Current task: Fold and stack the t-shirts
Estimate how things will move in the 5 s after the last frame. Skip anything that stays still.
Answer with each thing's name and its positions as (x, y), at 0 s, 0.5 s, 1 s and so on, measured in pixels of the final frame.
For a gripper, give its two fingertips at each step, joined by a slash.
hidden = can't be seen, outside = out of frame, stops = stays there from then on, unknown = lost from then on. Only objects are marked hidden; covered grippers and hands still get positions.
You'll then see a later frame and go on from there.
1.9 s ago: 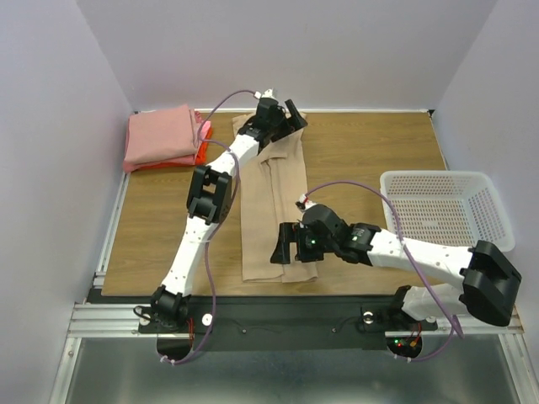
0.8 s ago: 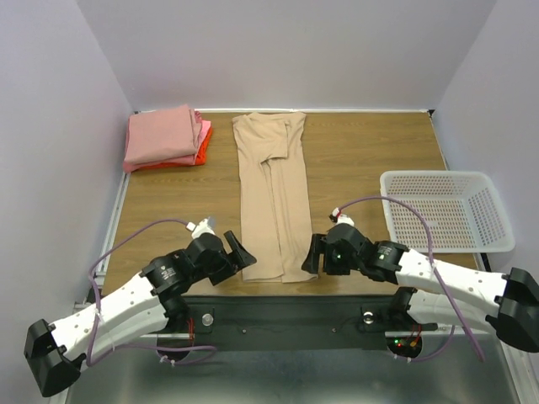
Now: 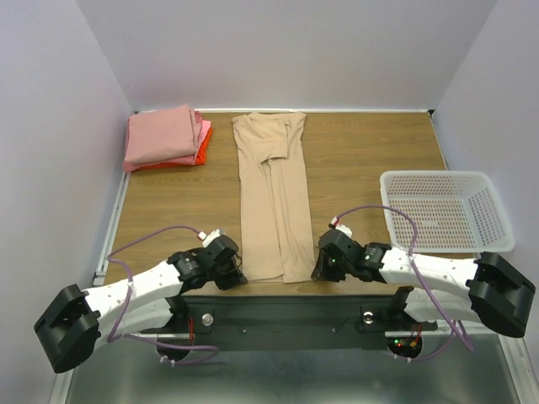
tan t-shirt: (274, 196) (273, 194) (272, 176) (272, 168) (272, 163) (272, 162) (272, 162) (272, 162) (271, 161) (273, 193) (278, 199)
robot's left gripper: (246, 280)/(246, 280) (250, 264)/(250, 264) (249, 217)/(249, 217) (245, 182)/(245, 182) (246, 167)/(246, 167) (233, 165)/(255, 155) (230, 212)/(253, 202) (243, 217)/(251, 213) (250, 210)/(250, 210) (255, 250)/(255, 250) (254, 250)/(254, 250)
robot's right gripper: (313, 276)/(316, 276) (307, 263)/(307, 263) (303, 214)/(303, 214) (300, 178)/(300, 178) (300, 165)/(300, 165) (287, 158)/(309, 165) (300, 200)/(322, 206) (296, 204)/(311, 211) (302, 208)/(303, 209) (311, 239)/(312, 239) (317, 237)/(317, 238)

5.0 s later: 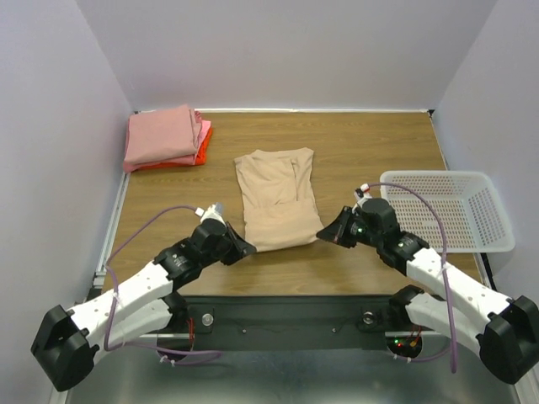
tan t-shirt: (278, 199) (277, 187) (276, 181) (275, 175) (277, 173) (278, 173) (278, 173) (267, 172) (237, 145) (206, 119) (190, 103)
robot's left gripper: (253, 247)/(253, 247) (246, 193)/(246, 193) (241, 164)/(241, 164) (240, 153)/(240, 153) (225, 157)/(247, 145) (234, 176)/(256, 168) (248, 171)/(257, 169) (240, 163)/(241, 163) (216, 129)/(217, 129) (195, 103)/(196, 104) (185, 84)/(188, 85)
robot's right gripper: (317, 235)/(317, 235) (311, 185)/(312, 185) (308, 153)/(309, 154) (302, 145)/(302, 146) (296, 143)/(316, 152) (312, 184)/(332, 191) (320, 207)/(340, 213) (326, 216)/(348, 222) (326, 226)/(350, 232) stops

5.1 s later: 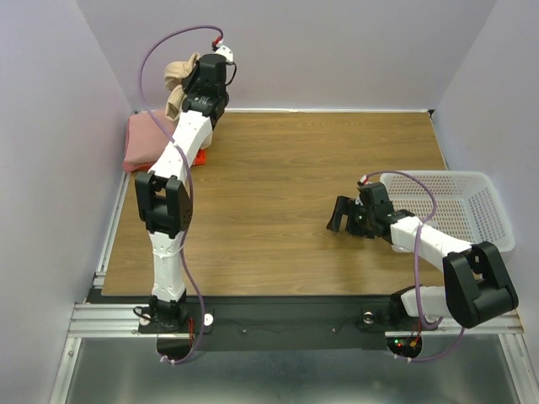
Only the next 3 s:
tan t-shirt: (189, 101) (171, 99) (171, 123) (165, 126) stops
robot's left gripper: (183, 82)/(185, 83) (156, 75)/(159, 76) (158, 102)/(160, 104) (132, 100)/(160, 108) (185, 87)/(214, 91) (213, 200)/(238, 190) (207, 227)/(230, 213)
robot's right gripper: (326, 227)/(350, 232) (326, 226)/(350, 231) (328, 225)/(352, 230) (328, 223)/(352, 228) (329, 217)/(353, 222) (334, 213)/(358, 220) (337, 221)/(361, 229)

